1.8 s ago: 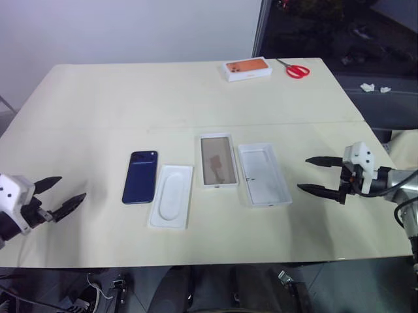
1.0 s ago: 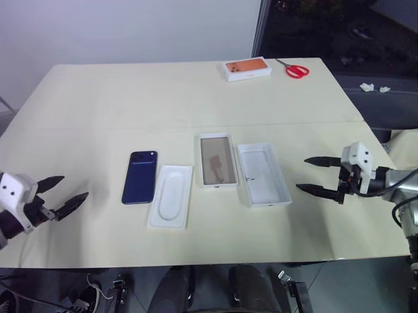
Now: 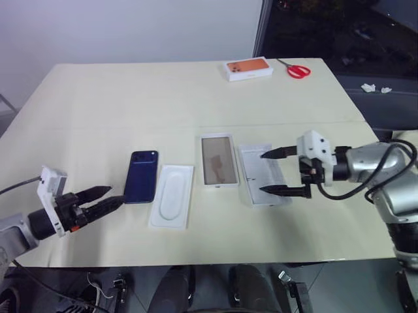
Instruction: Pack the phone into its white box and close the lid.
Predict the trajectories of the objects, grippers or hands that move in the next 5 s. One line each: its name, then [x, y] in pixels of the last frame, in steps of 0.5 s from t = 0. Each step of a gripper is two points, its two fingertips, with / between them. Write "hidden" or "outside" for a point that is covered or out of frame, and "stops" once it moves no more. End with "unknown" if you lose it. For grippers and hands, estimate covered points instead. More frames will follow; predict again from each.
white insert tray: [172, 196] [172, 196] [172, 196] [172, 196] [175, 195] [182, 198] [185, 193] [184, 187] [167, 179] [150, 171] [156, 168]
white box base with brown interior: [218, 160] [218, 160] [218, 160] [218, 160] [218, 160] [218, 160] [218, 160] [218, 161] [217, 163] [215, 165] [211, 173]
left gripper: [112, 187]/[126, 198] [127, 197]/[141, 203] [141, 205]/[153, 209] [154, 204]/[166, 206] [163, 204]/[173, 203] [170, 211]/[174, 211] [173, 205]/[176, 203] [172, 199]/[174, 197] [154, 191]/[157, 189] [137, 183]/[139, 181] [142, 179]/[144, 177]
right gripper: [260, 156]/[259, 188] [245, 158]/[243, 185] [231, 156]/[229, 189] [214, 160]/[212, 193] [214, 158]/[212, 190] [213, 157]/[211, 190] [213, 156]/[211, 189] [213, 159]/[211, 189] [212, 172]/[210, 191] [211, 186]/[209, 194] [211, 181]/[209, 194]

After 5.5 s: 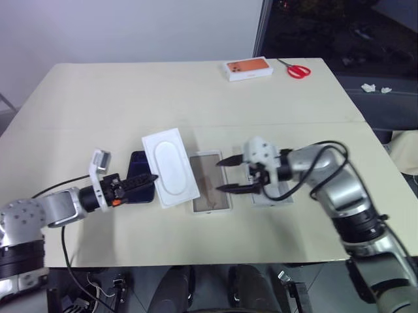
white insert tray: [170, 168] [185, 172] [196, 176] [207, 180] [208, 180] [209, 181] [209, 181] [208, 181] stops
left gripper: [155, 178]/[159, 176] [169, 180]/[173, 178] [180, 181]/[184, 180] [189, 182]/[193, 181] [165, 172]/[172, 172] [140, 161]/[151, 162] [140, 160]/[150, 162] [131, 159]/[141, 161] [115, 164]/[128, 164] [110, 168]/[125, 167] [113, 168]/[126, 168]
right gripper: [216, 164]/[216, 188] [230, 159]/[227, 181] [231, 160]/[228, 182] [233, 160]/[229, 182] [215, 162]/[214, 173] [197, 163]/[198, 165] [199, 171]/[199, 173] [197, 162]/[197, 164] [172, 156]/[172, 158] [159, 159]/[159, 161] [167, 159]/[167, 161]

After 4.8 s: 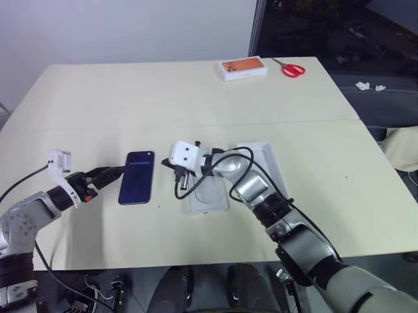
left gripper: [112, 168]/[126, 168] [115, 165]/[128, 166] [123, 155]/[135, 156] [128, 148]/[141, 148] [121, 151]/[135, 152] [119, 157]/[132, 158] [120, 160]/[132, 162] [127, 149]/[142, 152] [115, 162]/[127, 163] [109, 171]/[119, 170] [121, 176]/[129, 174]
right gripper: [161, 161]/[161, 163] [176, 154]/[176, 156] [192, 139]/[192, 141] [201, 137]/[201, 139] [193, 141]/[193, 143] [191, 147]/[191, 149] [193, 154]/[194, 156] [197, 134]/[197, 136] [194, 144]/[194, 146] [177, 159]/[177, 161] [161, 175]/[161, 177]

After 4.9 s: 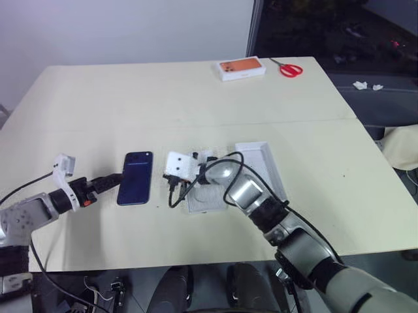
dark blue phone: [134, 179] [140, 177] [142, 174] [144, 174] [145, 176] [147, 176] [150, 176] [161, 174] [173, 171] [186, 173] [191, 174]
white insert tray: [205, 181] [199, 183] stops
white box base with brown interior: [205, 182] [199, 183] stops
left gripper: [119, 176]/[127, 175] [127, 175]/[138, 169] [136, 178]/[147, 171] [140, 181]/[152, 174] [142, 182]/[153, 177] [146, 185]/[152, 180] [148, 187]/[153, 183] [161, 184]/[166, 180] [174, 180]/[179, 177] [186, 182]/[190, 178] [191, 183]/[196, 179]
right gripper: [163, 175]/[163, 177] [150, 176]/[150, 179] [152, 175]/[152, 178] [154, 175]/[154, 177] [156, 175]/[156, 178] [157, 176]/[157, 178] [163, 176]/[163, 178] [188, 174]/[188, 177] [214, 173]/[214, 176] [235, 167]/[232, 180] [240, 160]/[234, 181]

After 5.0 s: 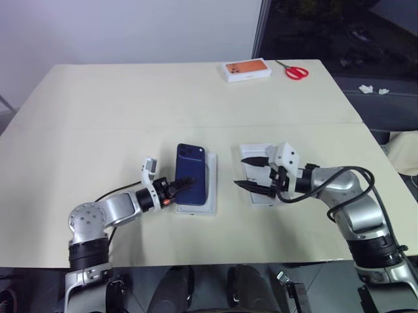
dark blue phone: [191, 174] [194, 175] [190, 174] [162, 163] [145, 159] [148, 160] [151, 160] stops
white insert tray: [197, 183] [198, 183] [199, 183] [198, 183] [197, 183] [197, 183] [196, 183] [194, 182] [192, 180] [188, 177] [187, 176]
white box base with brown interior: [197, 184] [198, 184] [199, 184] [198, 183] [197, 183] [197, 183] [196, 184] [194, 183] [192, 181] [188, 178] [187, 177]
left gripper: [191, 183]/[196, 179] [194, 184]/[199, 181] [190, 183]/[195, 179] [164, 173]/[169, 170] [149, 169]/[153, 165] [152, 170]/[156, 166] [155, 170]/[159, 166] stops
right gripper: [240, 160]/[234, 181] [238, 158]/[231, 184] [232, 161]/[224, 190] [207, 183]/[203, 214] [192, 201]/[191, 224] [192, 204]/[192, 221] [192, 205]/[193, 218] [190, 204]/[191, 215] [187, 203]/[187, 211] [181, 195]/[180, 217] [182, 190]/[179, 212]

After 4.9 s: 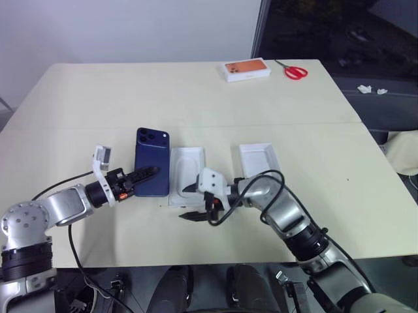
dark blue phone: [152, 162] [148, 160] [156, 164] [175, 170] [183, 173] [185, 176] [185, 176] [206, 174] [231, 173] [241, 174] [236, 173]
white insert tray: [187, 176] [187, 176] [187, 176] [187, 176] [186, 176] [185, 176] [185, 176] [206, 175] [231, 173] [241, 174] [236, 174]
white box base with brown interior: [187, 177] [187, 177] [187, 177] [187, 177] [186, 177] [185, 177] [185, 177] [206, 176] [231, 174] [241, 175] [236, 174]
white box lid: [264, 175] [264, 175] [264, 175] [264, 175] [264, 175] [264, 175] [264, 175] [277, 176] [294, 177] [300, 177] [297, 174]
left gripper: [156, 173]/[160, 169] [153, 170]/[157, 167] [160, 175]/[164, 171] [177, 180]/[182, 176] [177, 177]/[188, 169] [163, 169]/[172, 166] [146, 172]/[154, 171] [168, 181]/[178, 173] [200, 190]/[211, 174] [210, 194]/[223, 176] [199, 193]/[213, 173]
right gripper: [182, 190]/[178, 216] [182, 189]/[181, 197] [196, 172]/[196, 174] [216, 162]/[216, 164] [215, 162]/[215, 164] [212, 163]/[212, 165] [211, 167]/[211, 169] [227, 168]/[227, 170] [247, 168]/[248, 170] [257, 170]/[257, 172] [262, 173]/[262, 175]

